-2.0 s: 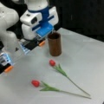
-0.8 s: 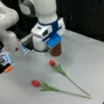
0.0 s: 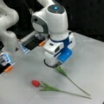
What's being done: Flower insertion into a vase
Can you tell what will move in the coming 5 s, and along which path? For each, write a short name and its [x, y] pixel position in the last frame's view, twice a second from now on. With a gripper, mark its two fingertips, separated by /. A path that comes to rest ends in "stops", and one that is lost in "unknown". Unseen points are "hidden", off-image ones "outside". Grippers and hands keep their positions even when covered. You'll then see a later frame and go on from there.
gripper: [58, 65]/[67, 56] [62, 71]/[71, 62] [62, 72]/[71, 63] [63, 74]/[72, 65] [64, 77]/[73, 69] [65, 80]/[73, 72] [65, 82]/[74, 73] [66, 82]/[73, 75] [69, 79]/[70, 78] [70, 78]/[70, 78] [68, 75]/[68, 75]

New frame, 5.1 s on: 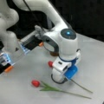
gripper: [67, 74]/[67, 74] [66, 71]/[66, 71] [65, 71]/[67, 69] [63, 75]/[71, 68] [65, 79]/[73, 71] [65, 82]/[74, 74] [66, 83]/[74, 75] [66, 83]/[75, 75] [69, 80]/[73, 77] [71, 79]/[71, 78] [70, 78]/[70, 78]

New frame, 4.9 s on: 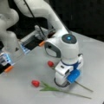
red tulip with green stem: [70, 76] [68, 72] [67, 65] [61, 54] [58, 46] [54, 39] [51, 30] [48, 23] [46, 16] [45, 14] [42, 15]
gripper: [70, 78]/[71, 78] [68, 74]/[69, 74] [67, 67]/[68, 66] [62, 57]/[62, 56] [58, 49]/[58, 49] [54, 42]/[54, 42] [51, 34]/[51, 33] [48, 25]/[49, 25] [47, 18]/[48, 18] [46, 16]/[47, 16] [42, 18]/[43, 18]

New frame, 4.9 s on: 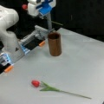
red tulip with green stem: [43, 15] [41, 15] [40, 15] [41, 14] [41, 14] [43, 16] [47, 21] [48, 23] [49, 25] [51, 25] [52, 26]
gripper: [43, 18]/[44, 17] [41, 19]/[41, 19] [42, 18]/[43, 18] [42, 18]/[43, 17] [40, 17]/[41, 17] [43, 19]/[43, 19] [47, 24]/[48, 23] [49, 29]/[50, 28] [51, 30]/[51, 30] [52, 30]/[52, 30] [53, 31]/[53, 31]

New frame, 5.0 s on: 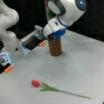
red tulip with green stem: [52, 26] [53, 26] [53, 26] [54, 27] [55, 27] [56, 27] [58, 28] [59, 28] stops
gripper: [53, 31]/[53, 31] [53, 31]/[53, 31] [53, 31]/[54, 31] [52, 33]/[57, 30] [50, 34]/[59, 29] [50, 34]/[59, 29] [51, 35]/[61, 30] [57, 38]/[66, 32] [49, 44]/[58, 36] [50, 48]/[59, 40] [51, 51]/[59, 42]

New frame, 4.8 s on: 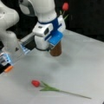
gripper: [50, 50]/[59, 41] [52, 56]/[60, 47] [54, 59]/[62, 50] [54, 59]/[62, 50] [54, 59]/[62, 50] [54, 59]/[62, 50] [54, 59]/[62, 50] [54, 59]/[62, 50] [54, 59]/[62, 50] [54, 59]/[62, 50] [53, 60]/[61, 50]

